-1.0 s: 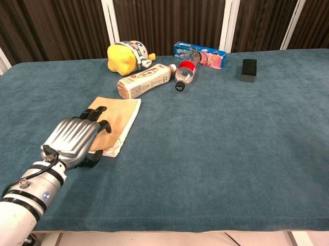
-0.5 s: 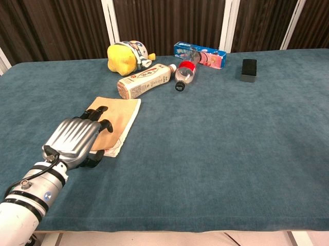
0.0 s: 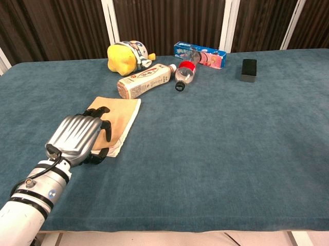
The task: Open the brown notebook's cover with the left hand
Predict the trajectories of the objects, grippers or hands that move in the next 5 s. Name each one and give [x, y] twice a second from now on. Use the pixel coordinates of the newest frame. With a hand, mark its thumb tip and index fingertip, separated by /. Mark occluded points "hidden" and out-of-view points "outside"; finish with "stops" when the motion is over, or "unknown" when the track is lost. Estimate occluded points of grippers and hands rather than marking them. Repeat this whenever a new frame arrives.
brown spiral notebook: [106, 126] [105, 125] [97, 123] [89, 118] [87, 116] [86, 112] [85, 110] [81, 104] [79, 104] [79, 106] [81, 110]
left five-fingered robot hand: [107, 149]/[108, 140] [104, 133]/[103, 126] [85, 116]/[83, 107] [64, 104]/[62, 96] [69, 95]/[66, 86] [74, 90]/[69, 81] [62, 90]/[57, 81] [42, 89]/[36, 80] [35, 96]/[29, 87] [35, 94]/[25, 67] [27, 82]/[19, 31]

